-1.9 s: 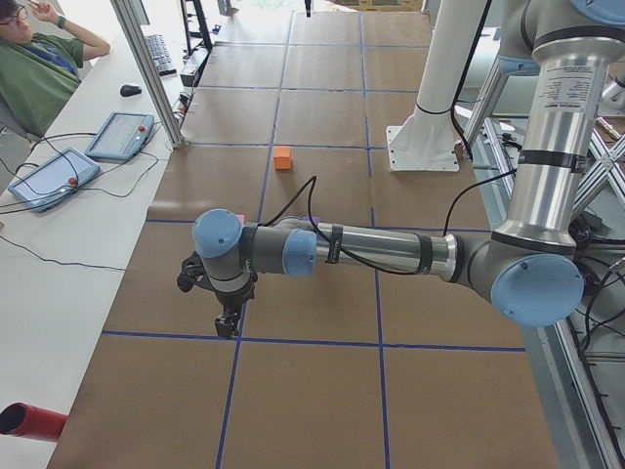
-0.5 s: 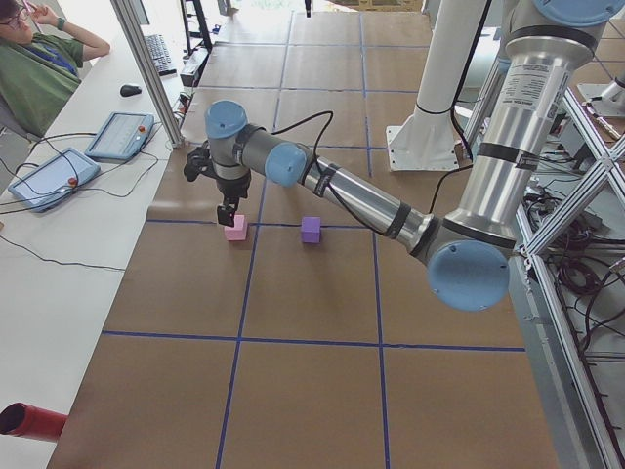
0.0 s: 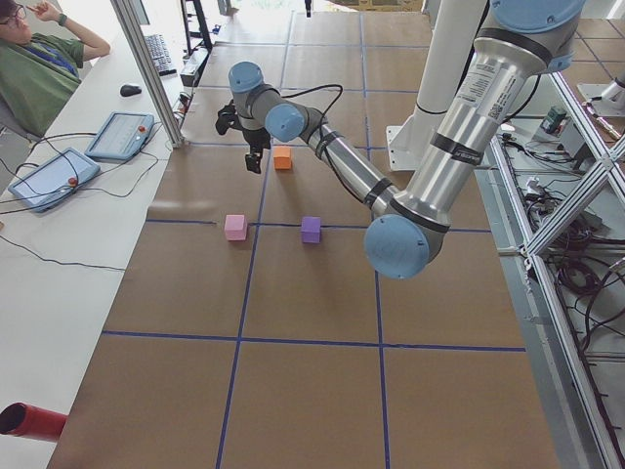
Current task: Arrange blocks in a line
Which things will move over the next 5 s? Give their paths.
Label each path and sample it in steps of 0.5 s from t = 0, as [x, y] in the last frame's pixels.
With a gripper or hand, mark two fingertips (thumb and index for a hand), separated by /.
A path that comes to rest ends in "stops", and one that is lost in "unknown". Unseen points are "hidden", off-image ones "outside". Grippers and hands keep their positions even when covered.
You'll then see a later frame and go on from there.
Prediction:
orange cube: [282, 157] [282, 157] [282, 157] [282, 157] [282, 157] [282, 157] [282, 157] [281, 156] [281, 159] [286, 170] [284, 182]
left gripper: [252, 172]/[258, 173] [273, 151]/[278, 152] [277, 151]/[280, 149] [281, 151]/[282, 146] [281, 154]/[282, 147] [280, 159]/[281, 151] [281, 162]/[282, 153] [280, 162]/[281, 153] [281, 165]/[282, 156] [285, 176]/[287, 167] [283, 189]/[285, 179]
hand on the left: outside outside outside outside outside outside [66, 60]/[74, 64] [73, 72]/[81, 77] [81, 80]/[89, 85] [84, 68]/[93, 75] [88, 60]/[97, 69]
hand, with wristwatch on the right: [32, 11]/[27, 6] [43, 14]/[41, 13] [55, 37]/[56, 41] [67, 60]/[71, 68] [76, 75]/[80, 86] [80, 80]/[83, 91] [81, 81]/[84, 92] [81, 82]/[83, 92] [79, 82]/[81, 92] [75, 81]/[76, 91] [73, 80]/[74, 91]

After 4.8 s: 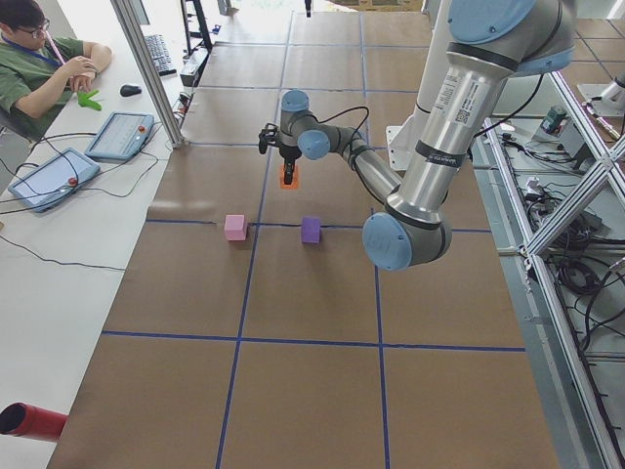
orange cube: [289, 177] [274, 193] [272, 205] [271, 216] [271, 225] [275, 225] [277, 226] [279, 227] [279, 228] hidden hidden
left gripper: [288, 184]/[290, 174] [272, 200]/[275, 190] [270, 212]/[273, 202] [269, 223]/[273, 212] [269, 232]/[273, 221] [271, 231]/[275, 221] [268, 229]/[272, 219] [265, 227]/[268, 217] [251, 216]/[256, 208] [238, 243]/[244, 236] [228, 293]/[235, 287]

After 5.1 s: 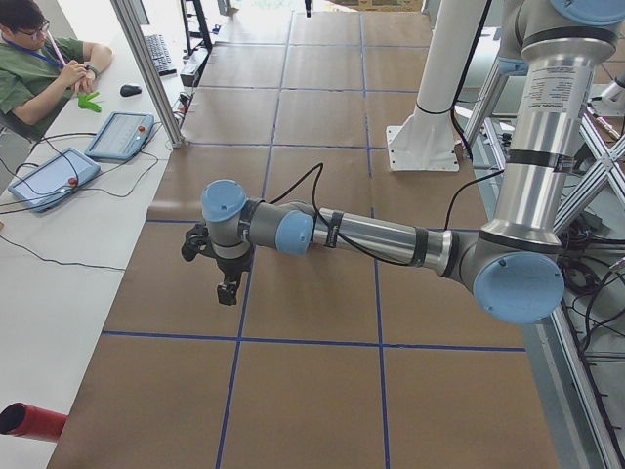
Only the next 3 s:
left gripper: [226, 304]/[232, 299] [238, 323]/[245, 317] [251, 341]/[258, 336] [263, 360]/[270, 354] stops

